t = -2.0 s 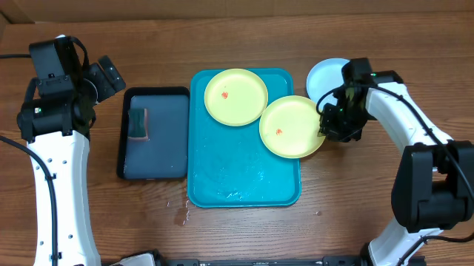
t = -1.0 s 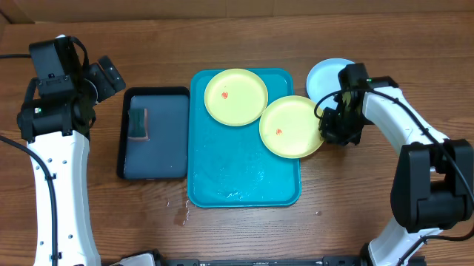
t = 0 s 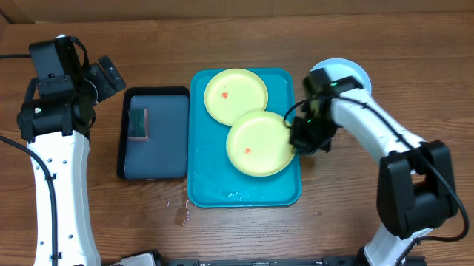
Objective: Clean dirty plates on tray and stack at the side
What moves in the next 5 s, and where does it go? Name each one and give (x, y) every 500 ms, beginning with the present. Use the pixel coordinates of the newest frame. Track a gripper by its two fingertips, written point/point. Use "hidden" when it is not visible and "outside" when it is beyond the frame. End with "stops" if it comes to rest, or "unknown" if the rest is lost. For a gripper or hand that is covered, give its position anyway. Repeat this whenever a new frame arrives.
yellow plate: (260, 143) (243, 155) (241, 159) (242, 156) (244, 151) (239, 151) stops
yellow plate: (236, 97) (236, 97) (236, 97) (235, 93) (234, 85) stops
robot's left gripper: (71, 94)/(110, 72) (71, 94)/(110, 72) (71, 94)/(110, 72) (71, 94)/(110, 72) (71, 94)/(110, 72) (71, 94)/(110, 72) (71, 94)/(110, 72) (71, 94)/(110, 72) (71, 94)/(110, 72) (70, 83)/(109, 61) (131, 102)/(159, 95)
robot's right gripper: (291, 155)/(292, 155) (265, 153)/(278, 157) (276, 140)/(286, 142) (271, 149)/(281, 149) (278, 151)/(278, 151) (266, 155)/(276, 156) (268, 150)/(272, 150) (272, 154)/(274, 154) stops

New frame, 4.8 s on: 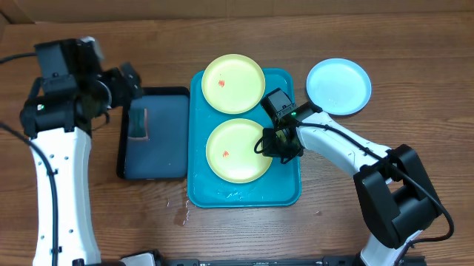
green and pink sponge: (138, 124) (138, 124) (138, 124) (138, 124) (138, 124) (139, 125) (141, 126) (143, 126) (145, 127) (147, 128) (150, 129)
robot's left gripper: (111, 94)/(143, 82) (141, 118)/(161, 113) (134, 122)/(148, 119) (131, 127)/(144, 124) (132, 124)/(144, 121) (138, 128)/(144, 127) (139, 129)/(147, 127) (144, 129)/(145, 129) (145, 122)/(146, 121) (147, 129)/(155, 127) (147, 129)/(156, 127)

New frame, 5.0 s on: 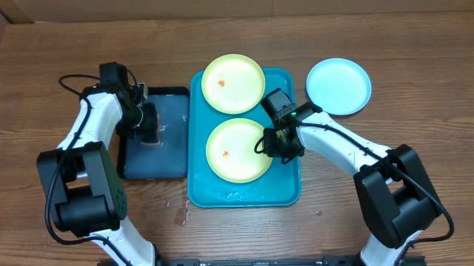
yellow plate: (239, 151) (239, 151) (239, 151) (238, 150) (233, 149) (233, 147) (232, 146) (231, 146) stops
green and pink sponge: (150, 129) (151, 127) (151, 122) (148, 117) (157, 109) (178, 114) (200, 129) (220, 137) (216, 137) (214, 140) (213, 140)
robot's left gripper: (147, 129)/(156, 127) (153, 132)/(153, 132) (153, 123)/(153, 123) (150, 118)/(150, 118) (161, 106)/(161, 106) (177, 114)/(177, 114) (204, 133)/(204, 133) (220, 139)/(220, 139) (216, 139)/(217, 139) stops
robot's right gripper: (272, 152)/(278, 153) (272, 152)/(278, 153) (269, 151)/(281, 152) (270, 149)/(272, 149) (266, 148)/(268, 149) (267, 149)/(268, 150) (266, 150)/(267, 150) (262, 147)/(267, 148) (262, 147)/(266, 148) (263, 148)/(266, 148) (260, 147)/(263, 148)

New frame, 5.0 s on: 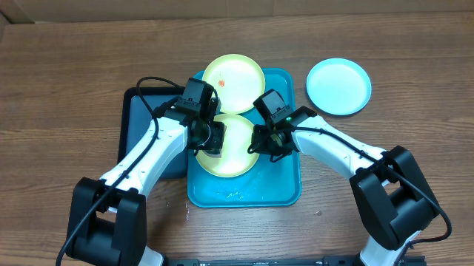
robot's left gripper: (214, 142)/(215, 142) (214, 142)/(215, 142) (214, 141)/(214, 141) (213, 141)/(214, 141) (209, 142)/(209, 142) (208, 148)/(208, 148) stops

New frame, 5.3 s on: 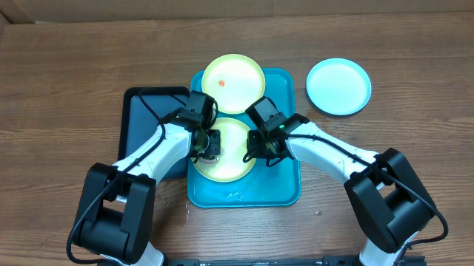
green and pink sponge: (210, 149) (228, 151) (213, 143) (204, 142) (209, 147) (222, 141) (219, 138) (210, 143) (209, 149) (211, 150) (209, 146)
robot's left gripper: (209, 150)/(209, 150) (229, 154)/(230, 154) (217, 141)/(217, 141) (204, 144)/(204, 144) (208, 152)/(208, 152) (232, 150)/(232, 150) (219, 136)/(219, 136) (210, 142)/(210, 142) (209, 150)/(209, 150) (217, 151)/(217, 151) (233, 142)/(234, 142)

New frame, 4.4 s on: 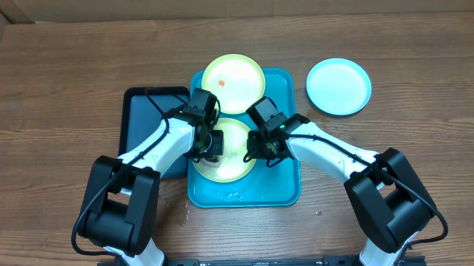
green and pink sponge: (212, 151) (210, 147) (208, 143) (215, 145) (224, 149) (224, 151) (213, 151) (209, 153) (196, 139) (170, 123) (137, 123)
robot's left gripper: (214, 153)/(214, 153) (232, 149)/(232, 149) (214, 145)/(214, 145) (205, 146)/(205, 146) (224, 152)/(224, 152) (230, 143)/(230, 143) (207, 147)/(208, 147) (212, 155)/(212, 155) (230, 154)/(231, 154) (165, 129)/(165, 128) (136, 123)/(136, 123)

